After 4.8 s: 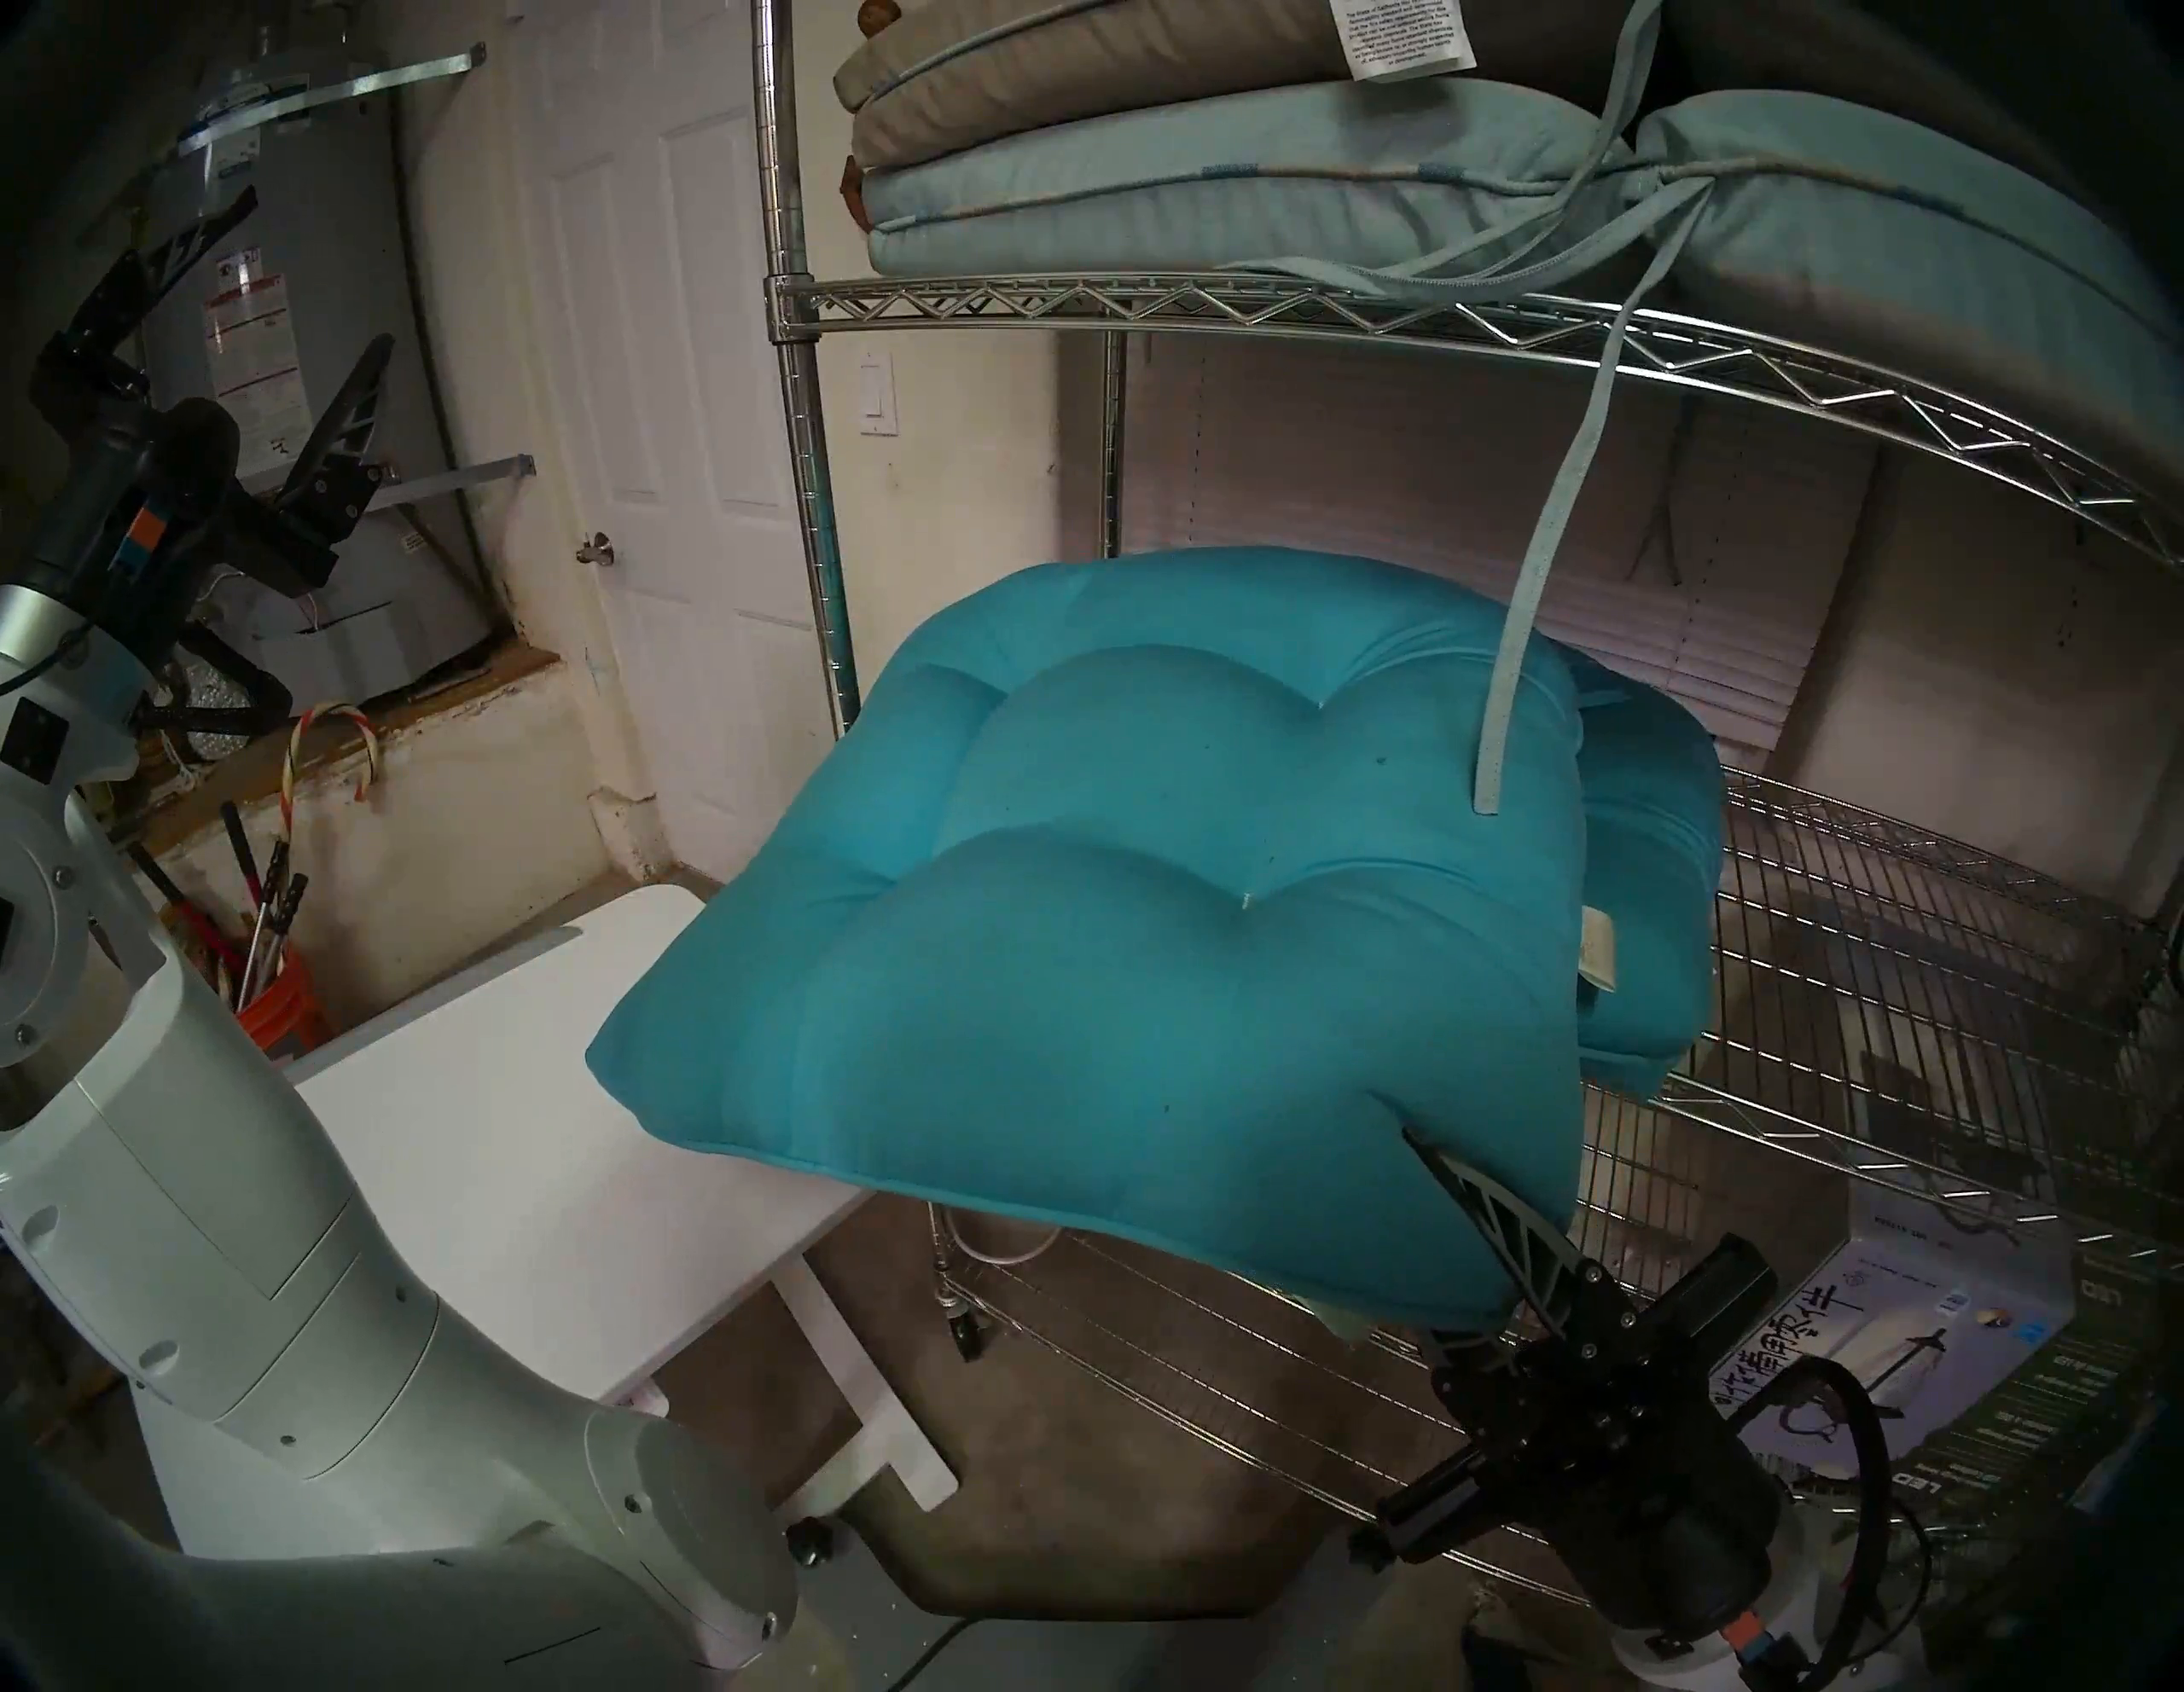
robot's left gripper: outside/[371, 332] outside/[360, 347] outside/[390, 382] [287, 381]/[387, 497] [258, 472]/[373, 594] [289, 596]/[415, 728] [282, 761]/[394, 896] [262, 892]/[364, 1026] [309, 1018]/[399, 1154] [438, 1102]/[519, 1238] [530, 1174]/[612, 1302]
robot's right gripper: [1418, 1140]/[1373, 1174] [1404, 1131]/[1361, 1164] [1399, 1124]/[1355, 1157] [1394, 1116]/[1351, 1148] [1396, 1104]/[1353, 1135] [1401, 1100]/[1359, 1131] [1399, 1101]/[1357, 1131] [1398, 1100]/[1357, 1131] [1403, 1099]/[1362, 1129] [1411, 1097]/[1370, 1126] [1423, 1090]/[1381, 1118]

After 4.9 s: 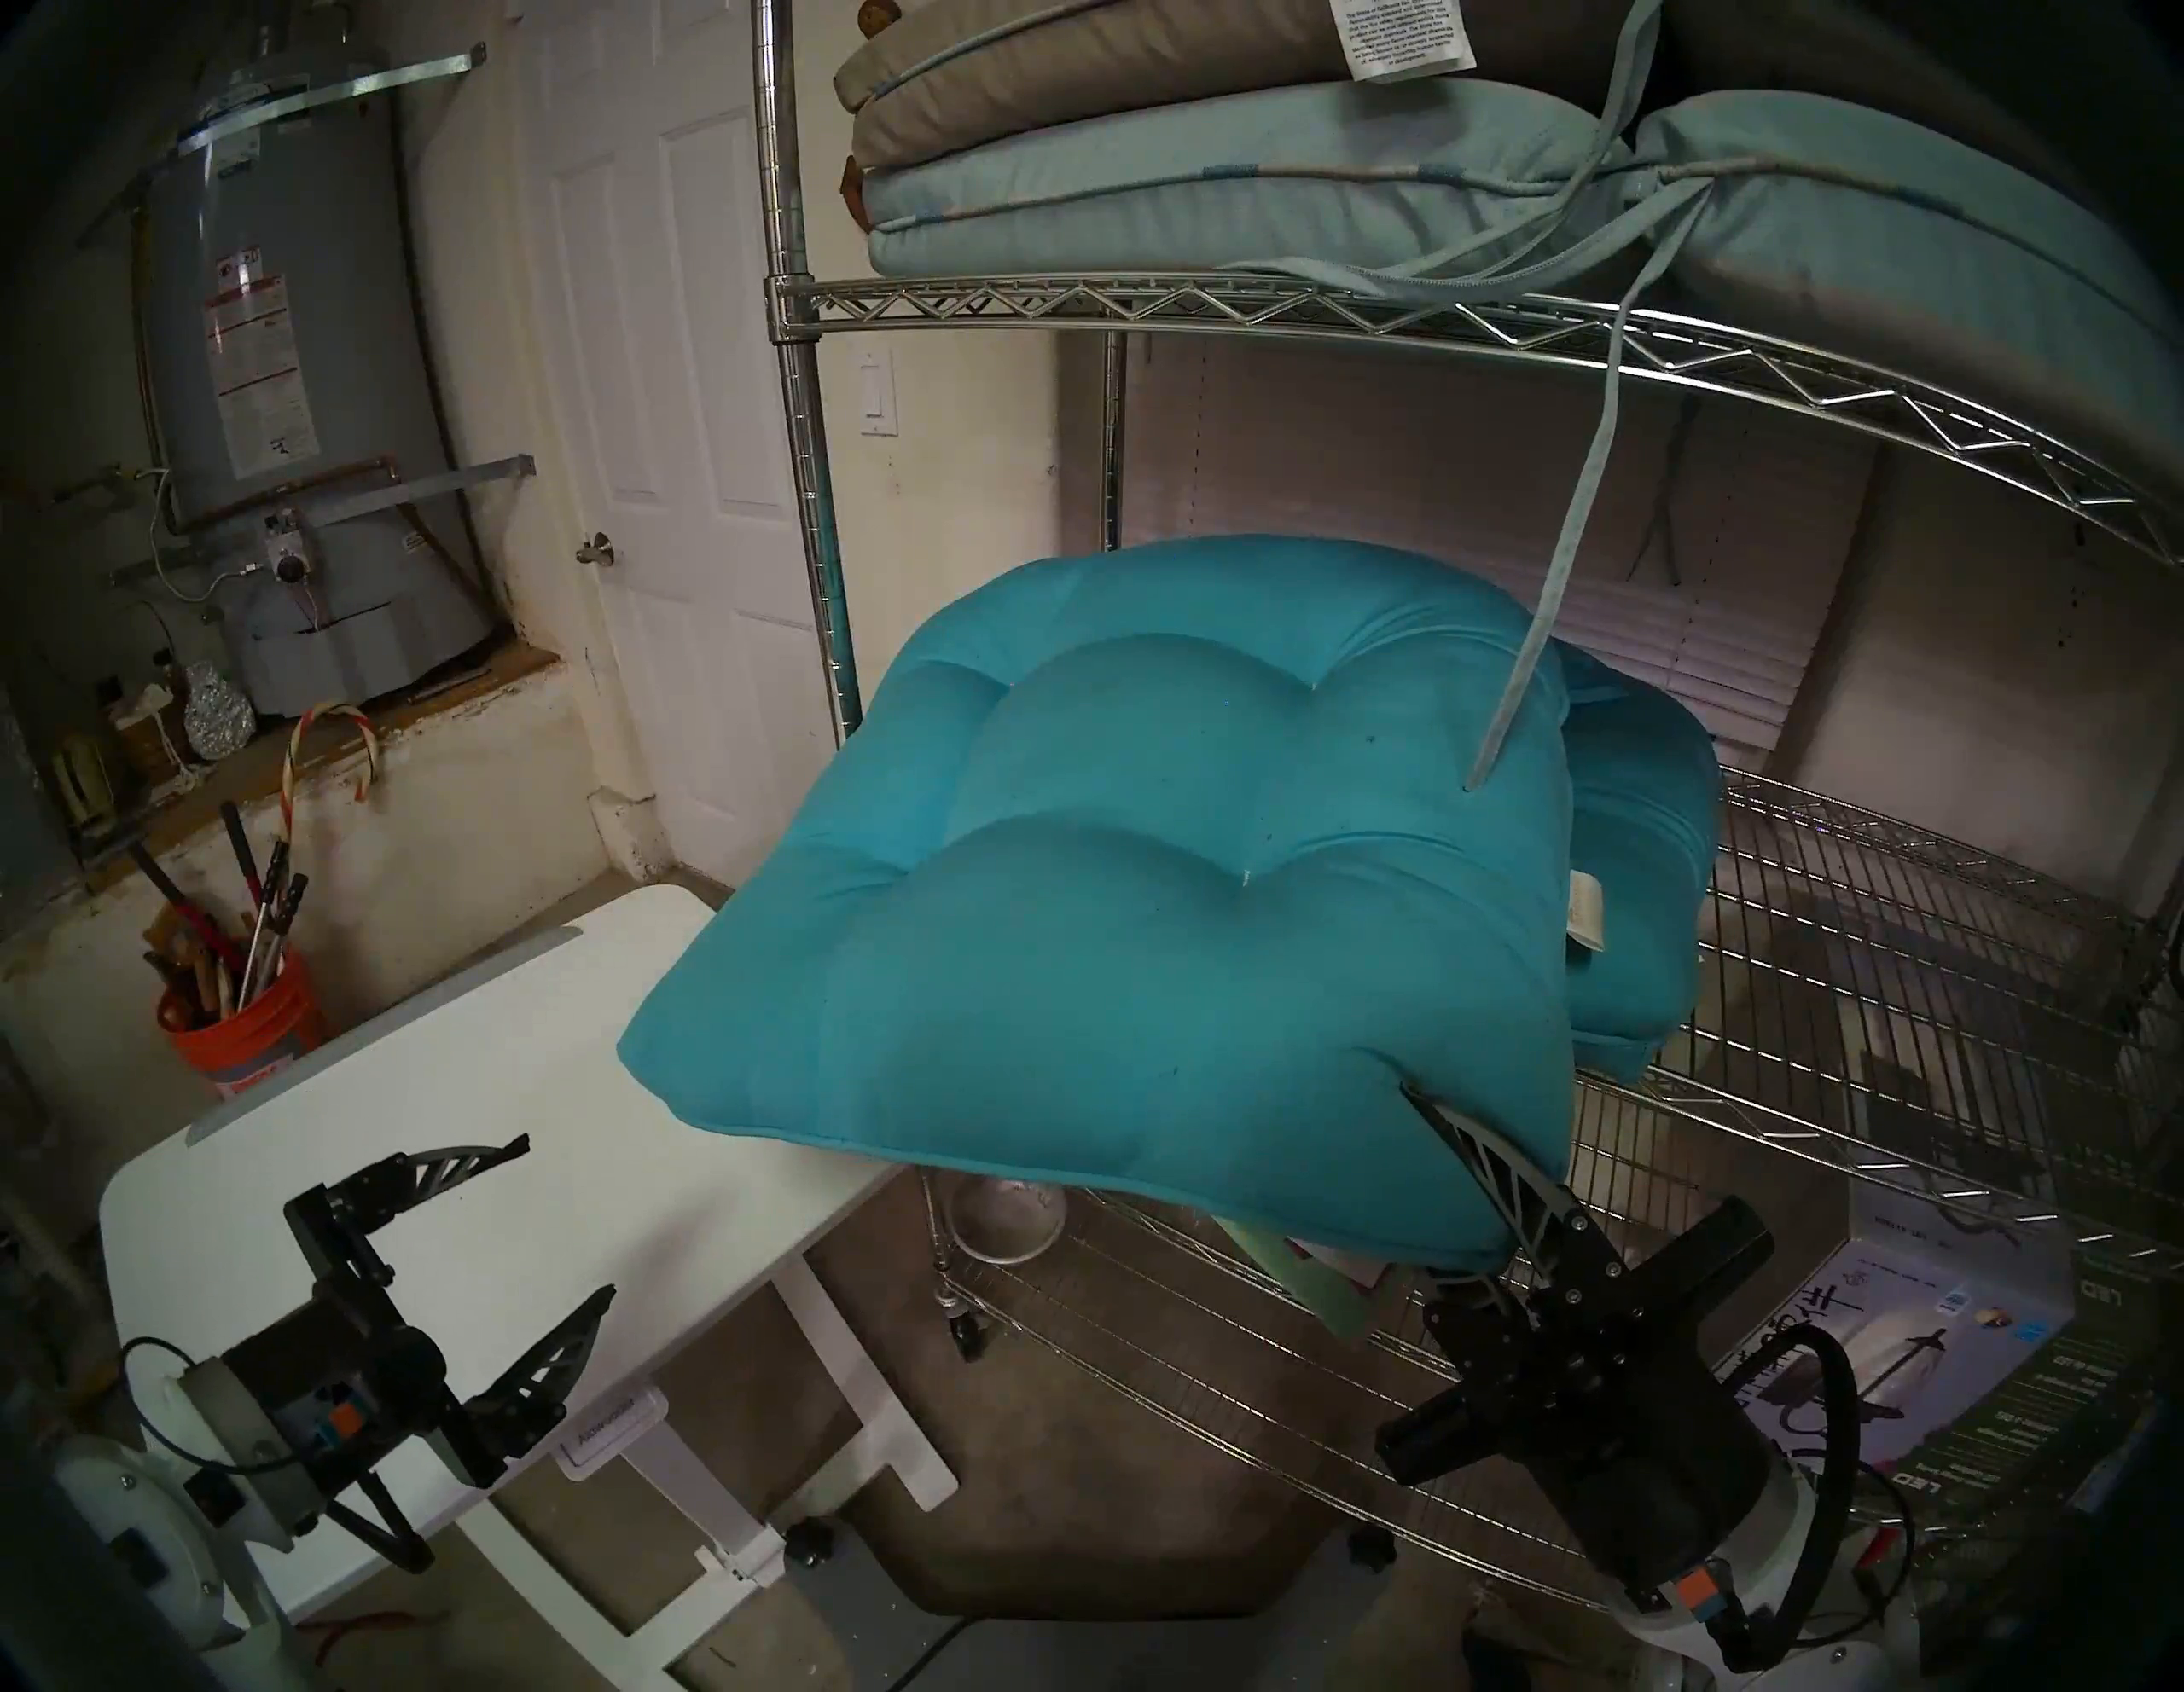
teal tufted cushion: [1150, 890] [1153, 888] [1155, 884] [1158, 880] [1160, 880] [1160, 880] [1160, 880] [1163, 880] [1166, 884] [1173, 888] [1194, 884]
robot's left gripper: [505, 1133]/[586, 1266] [545, 1216]/[627, 1336] [537, 1231]/[615, 1344] [529, 1242]/[600, 1354] [541, 1180]/[604, 1291] [551, 1104]/[602, 1213] [565, 1028]/[611, 1131] [573, 960]/[615, 1059] [596, 1002]/[634, 1096] [632, 1015]/[664, 1102] [709, 964]/[730, 1042]
robot's right gripper: [1418, 1093]/[1377, 1122] [1430, 1084]/[1388, 1112] [1440, 1073]/[1397, 1101] [1451, 1065]/[1407, 1091] [1462, 1065]/[1418, 1090] [1467, 1065]/[1423, 1090] [1467, 1065]/[1423, 1090] [1470, 1066]/[1427, 1091] [1475, 1073]/[1431, 1098] [1478, 1078]/[1434, 1103] [1503, 1078]/[1459, 1102]

